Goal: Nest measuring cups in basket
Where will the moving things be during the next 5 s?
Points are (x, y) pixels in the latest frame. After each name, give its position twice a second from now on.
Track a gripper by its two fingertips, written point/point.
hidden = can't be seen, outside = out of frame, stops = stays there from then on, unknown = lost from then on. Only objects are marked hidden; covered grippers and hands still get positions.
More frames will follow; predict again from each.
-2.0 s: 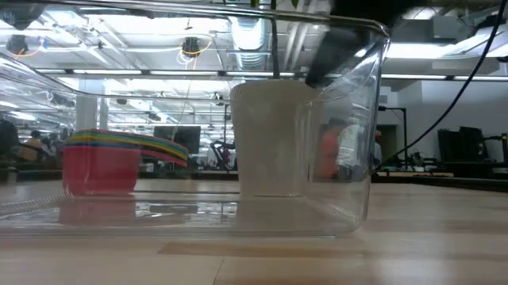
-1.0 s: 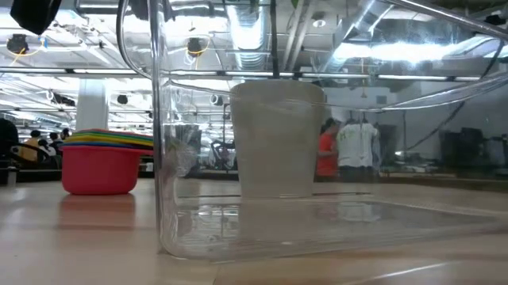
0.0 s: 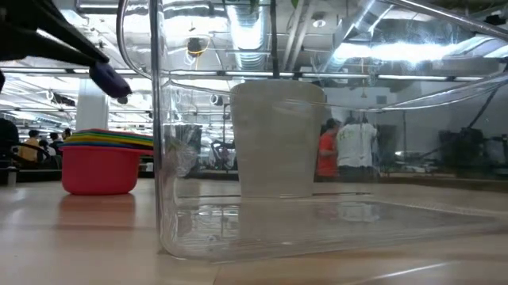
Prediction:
small purple measuring cup: (110, 80) (111, 106) (112, 115) (106, 127) (109, 132) (110, 132) (110, 132) (110, 132) (107, 133) stops
robot's left gripper: (104, 59)/(104, 59) (112, 90)/(112, 90) (107, 103)/(107, 103) (103, 108)/(106, 105) (89, 104)/(105, 82) outside (82, 61)/(82, 61) (101, 140)/(101, 140) (159, 153)/(159, 153) (168, 115)/(168, 115) (118, 123)/(118, 123)

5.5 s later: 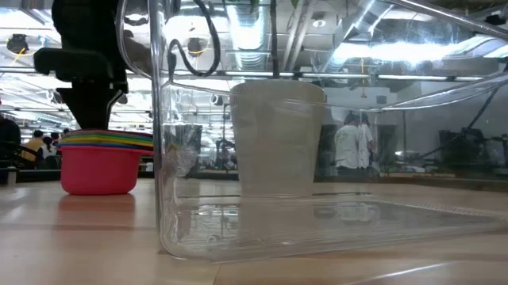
stack of colorful measuring cups: (102, 162) (70, 156) (41, 151) stops
small purple measuring cup: (106, 135) (80, 124) (56, 115) stops
robot's left gripper: (98, 152)/(98, 152) (81, 145)/(81, 145) outside (49, 103)/(49, 103) (65, 153)/(65, 153) (80, 153)/(80, 153) (103, 151)/(103, 151) (94, 156)/(94, 156) (108, 152)/(108, 152) (113, 167)/(113, 167) (135, 156)/(135, 156)

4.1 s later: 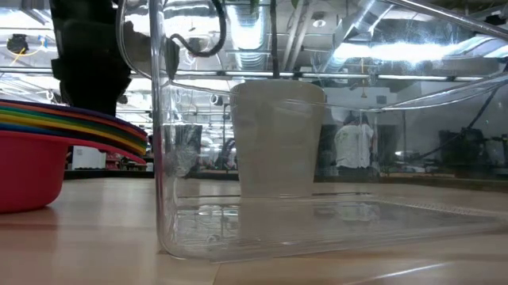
robot's left gripper: (110, 152)/(110, 152) (125, 165)/(125, 165) (126, 161)/(126, 161) (135, 148)/(135, 148) (126, 78)/(126, 78) (16, 19)/(16, 19) outside (96, 130)/(96, 130) outside outside outside

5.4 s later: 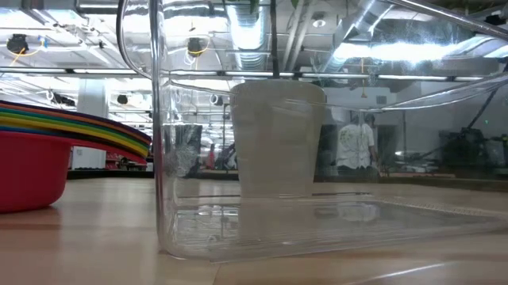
robot's left gripper: outside outside outside outside outside outside outside (0, 50)/outside outside outside (20, 155)/outside

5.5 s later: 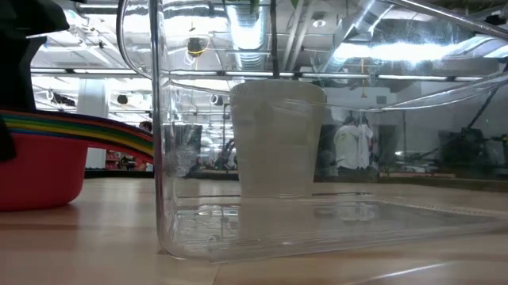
stack of colorful measuring cups: (52, 157) (41, 133) (30, 109) (30, 70) (33, 54) (106, 32) (198, 13) (276, 24) (295, 69) (297, 120) (297, 148)
small purple measuring cup: (70, 120) (58, 99) (46, 79) (48, 34) (52, 15) hidden hidden hidden (321, 30) (321, 71) (320, 102)
robot's left gripper: (1, 167)/outside outside outside outside outside (53, 17)/(36, 9) outside outside (304, 43)/(317, 34) (293, 87)/(302, 85) (295, 124)/(318, 126)

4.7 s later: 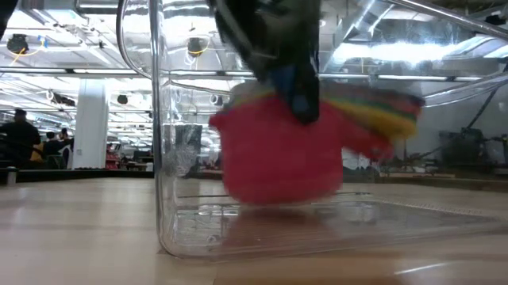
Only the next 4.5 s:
clear plastic basket: (333, 131) (333, 131) (333, 131) (333, 131) (269, 131) (188, 132) (107, 133) (78, 127) stops
stack of colorful measuring cups: (298, 140) (295, 153) (295, 153) (295, 153) (231, 148) (151, 143) (72, 137) (36, 128) stops
small purple measuring cup: (321, 92) (319, 108) (319, 108) (319, 108) (252, 99) (168, 88) (84, 76) (57, 79) stops
robot's left gripper: (300, 109)/(310, 109) (307, 88)/(338, 67) outside outside outside outside outside outside outside outside
robot's right gripper: outside outside outside outside (453, 100)/(453, 100) (390, 133)/(391, 133) (278, 123)/(279, 124) outside outside outside

